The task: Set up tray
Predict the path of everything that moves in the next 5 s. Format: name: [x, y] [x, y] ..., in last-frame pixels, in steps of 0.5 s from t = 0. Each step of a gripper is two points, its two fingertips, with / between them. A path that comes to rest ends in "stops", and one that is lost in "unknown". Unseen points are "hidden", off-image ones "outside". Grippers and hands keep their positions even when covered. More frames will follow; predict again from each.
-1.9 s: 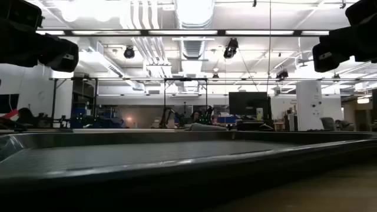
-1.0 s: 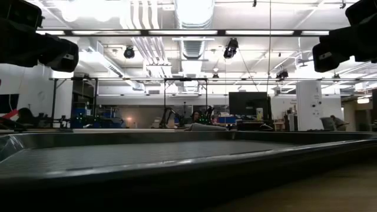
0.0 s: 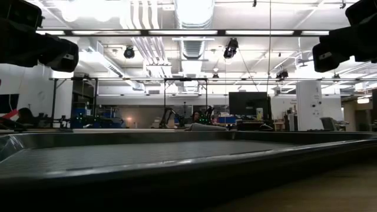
robot's left gripper: [66, 51]/[54, 48] [66, 51]/[54, 48] [66, 51]/[54, 48] [66, 50]/[54, 48] [66, 50]/[54, 48] [66, 51]/[54, 48] [66, 50]/[54, 48] [66, 50]/[54, 48] [66, 50]/[54, 48] [66, 50]/[54, 48] [71, 12]/[60, 7]

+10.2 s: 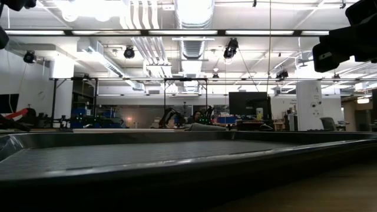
yellow mug: hidden hidden hidden hidden hidden hidden hidden hidden [40, 91] [45, 99] [52, 109]
robot's left gripper: outside outside outside outside outside outside outside [47, 83]/[47, 83] [65, 91]/[65, 91] [80, 96]/[80, 96] [79, 111]/[79, 111]

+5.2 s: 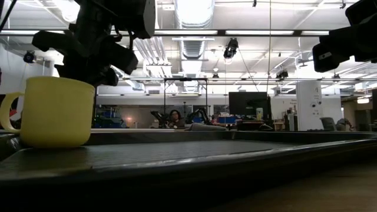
robot's left gripper: [78, 112]/[78, 111] [78, 112]/[78, 111] [78, 108]/[75, 107] [86, 95]/[81, 93] [108, 90]/[104, 87] [113, 88]/[109, 85] [117, 87]/[114, 84] [126, 88]/[122, 86] [131, 98]/[129, 97] [118, 116]/[116, 117] [121, 123]/[119, 124]

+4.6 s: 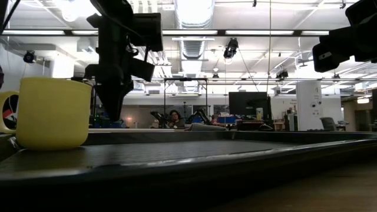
yellow mug: [51, 114] [52, 113] [60, 111] [62, 111] [56, 113] [52, 114] stops
white plate: [124, 134] [124, 134] [124, 134] [124, 134] [124, 134] [124, 134] [124, 134] [124, 134] [124, 133] [127, 130] [139, 118]
robot's left gripper: [118, 118]/[116, 118] [119, 125]/[117, 125] [115, 131]/[113, 132] [118, 130]/[116, 131] [130, 121]/[129, 121] [126, 125]/[125, 125] [125, 125]/[124, 125] [121, 136]/[119, 137] [120, 138]/[120, 138] [122, 129]/[122, 129] [134, 119]/[134, 119]

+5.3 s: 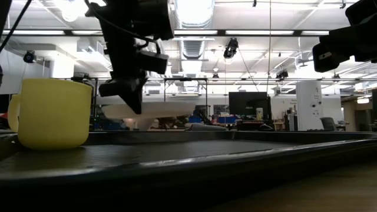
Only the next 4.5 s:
white plate: [148, 110] [170, 95] [184, 87] [195, 85] [201, 82] [200, 78] [177, 71] [153, 61] [143, 125] [137, 149]
robot's left gripper: [139, 110]/[139, 110] [152, 94]/[152, 94] [156, 83]/[156, 83] [163, 80]/[163, 80] [151, 80]/[151, 80] [141, 69]/[141, 69] [85, 56]/[85, 56] [18, 24]/[18, 24] [18, 27]/[1, 18] [49, 45]/[12, 28]

